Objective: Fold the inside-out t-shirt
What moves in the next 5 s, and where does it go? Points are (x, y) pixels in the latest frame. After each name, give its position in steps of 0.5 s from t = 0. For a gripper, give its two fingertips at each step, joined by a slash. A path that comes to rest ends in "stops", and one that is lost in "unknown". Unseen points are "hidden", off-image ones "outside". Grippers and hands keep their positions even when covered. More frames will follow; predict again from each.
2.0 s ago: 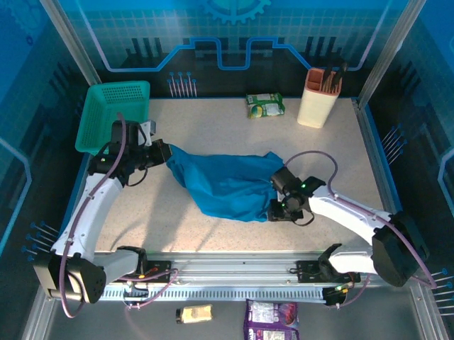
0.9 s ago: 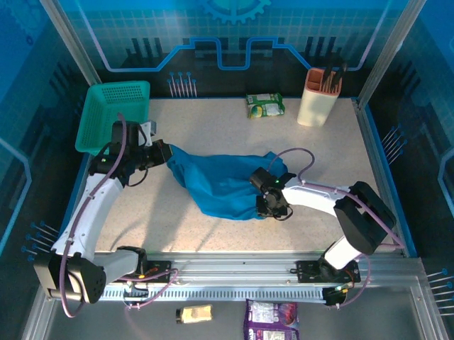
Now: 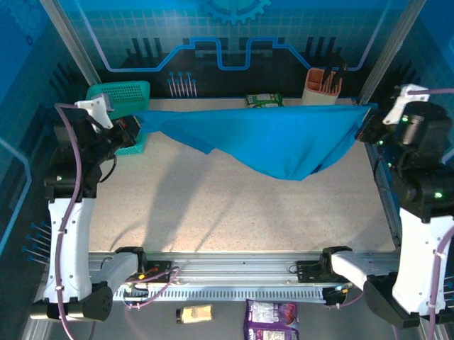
blue t-shirt: (270, 136) (251, 163) (249, 174) (250, 176) (252, 179) (246, 195) (240, 204) (236, 183) (224, 130) (212, 76) (214, 62)
robot's left gripper: (134, 120)/(135, 120) (158, 132)/(159, 131) (178, 149)/(187, 146) (184, 190)/(192, 187) (193, 194)/(201, 190) (190, 187)/(190, 187) (181, 181)/(182, 181) (180, 182)/(180, 182) (178, 180)/(178, 180) (150, 94)/(150, 94) (139, 69)/(140, 69)
robot's right gripper: (372, 111)/(373, 111) (329, 115)/(330, 116) (311, 140)/(319, 142) (272, 164)/(280, 164) (271, 177)/(279, 176) (254, 212)/(261, 210) (225, 172)/(232, 169) (194, 162)/(204, 151) (200, 150)/(200, 150) (256, 44)/(256, 44) (287, 40)/(288, 39)

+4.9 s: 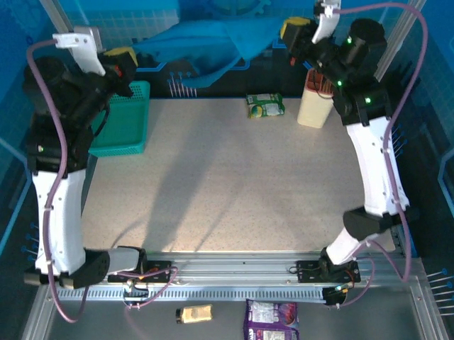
blue t-shirt: (209, 46) (231, 127) (243, 176) (241, 175) (238, 167) (234, 174) stops
robot's left gripper: (129, 50)/(129, 50) (232, 168)/(234, 169) (227, 167)/(235, 170) (212, 180)/(222, 181) (192, 167)/(192, 167) (179, 195)/(181, 195) (220, 172)/(229, 173) (240, 188)/(249, 193) (237, 193)/(246, 200) (238, 188)/(238, 188) (240, 179)/(240, 179)
robot's right gripper: (284, 23)/(285, 22) (308, 123)/(319, 124) (272, 152)/(282, 151) (253, 199)/(263, 197) (276, 169)/(277, 169) (287, 197)/(288, 197) (283, 165)/(285, 165) (280, 184)/(291, 184) (256, 202)/(267, 205) (263, 205)/(263, 205) (284, 193)/(290, 194)

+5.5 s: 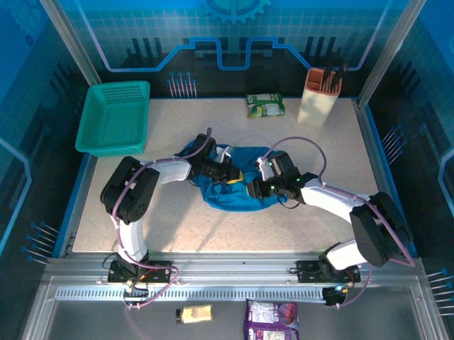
blue t-shirt: (236, 176) (236, 176) (236, 176) (236, 176) (237, 176) (240, 176) (241, 176) (250, 163) (184, 142) (77, 125) (231, 191)
robot's left gripper: (243, 179)/(243, 179) (243, 181)/(243, 181) (243, 181)/(243, 181) (243, 181)/(243, 181) (243, 179)/(243, 179) (223, 166)/(232, 165) (222, 191)/(234, 194) (209, 156)/(210, 156) (144, 71)/(144, 71) (197, 61)/(197, 61) (269, 157)/(277, 159)
robot's right gripper: (249, 189)/(256, 187) (251, 184)/(255, 181) (250, 184)/(254, 180) (249, 188)/(250, 187) (247, 185)/(247, 185) (267, 178)/(268, 177) (274, 185)/(274, 185) (292, 161)/(293, 161) (317, 97)/(318, 96) (300, 116)/(300, 116) (296, 129)/(301, 128)

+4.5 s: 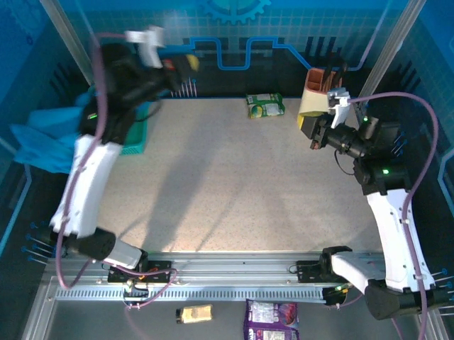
blue t-shirt: (77, 125) (231, 191) (231, 191) (231, 191) (231, 192) (235, 190) (250, 182) (257, 181) (264, 180) stops
robot's left gripper: (194, 59)/(194, 59) (270, 157)/(277, 159) (217, 192)/(226, 192) (208, 206)/(217, 205) (207, 211)/(216, 210) (210, 219)/(214, 218) (226, 163)/(226, 163) (216, 185)/(222, 186) (207, 192)/(215, 192) (209, 194)/(217, 193) (215, 193)/(225, 193)
robot's right gripper: (300, 116)/(300, 116) (296, 129)/(301, 128) (265, 174)/(270, 174) (264, 196)/(275, 194) (272, 192)/(273, 191) (275, 187)/(276, 187) (316, 170)/(316, 170) (301, 179)/(309, 180) (232, 189)/(243, 184) (232, 192)/(233, 192) (231, 185)/(232, 185)

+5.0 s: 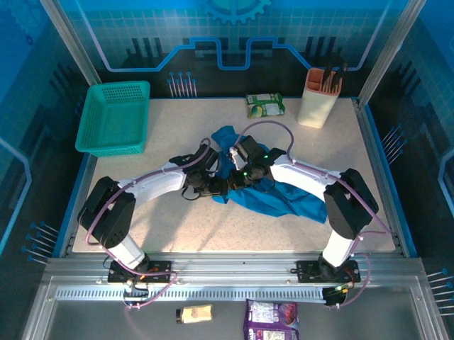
robot's left gripper: (215, 193)/(224, 193) (207, 199)/(215, 199) (209, 189)/(214, 188) (204, 168)/(205, 168) (187, 187)/(188, 187) (207, 201)/(215, 198) (231, 213)/(239, 211) (242, 226)/(250, 225) (235, 230)/(244, 228) (232, 228)/(243, 223) (240, 222)/(240, 222)
robot's right gripper: (231, 185)/(232, 185) (237, 174)/(238, 174) (237, 177)/(238, 177) (249, 167)/(250, 167) (240, 171)/(240, 171) (264, 204)/(264, 204) (268, 210)/(269, 210) (268, 202)/(276, 202) (254, 214)/(257, 215) (255, 222)/(255, 222) (259, 218)/(260, 218)

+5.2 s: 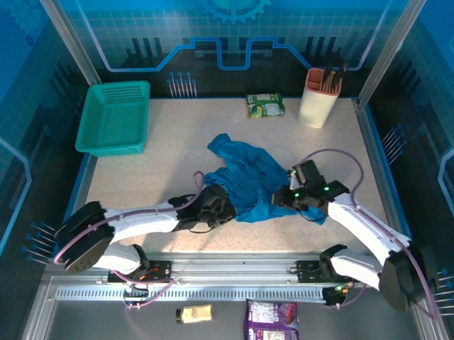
blue t-shirt: (259, 184) (258, 185) (255, 182) (246, 169) (236, 157) (233, 179) (233, 186) (233, 186) (233, 186) (232, 177) (231, 165)
robot's left gripper: (234, 214)/(234, 214) (201, 200)/(201, 200) (187, 189)/(187, 189) (172, 116)/(172, 116) (130, 88)/(130, 88) (166, 163)/(166, 163) (166, 158)/(166, 158) (165, 158)/(166, 158) (165, 158)/(165, 158) (164, 156)/(164, 156) (144, 93)/(144, 93)
robot's right gripper: (275, 201)/(281, 202) (302, 196)/(315, 202) (303, 177)/(304, 177) (321, 109)/(322, 110) (345, 91)/(345, 92) (305, 156)/(313, 160) (293, 170)/(304, 176) (295, 167)/(303, 179) (297, 162)/(301, 168) (299, 165)/(299, 165) (335, 84)/(335, 84)

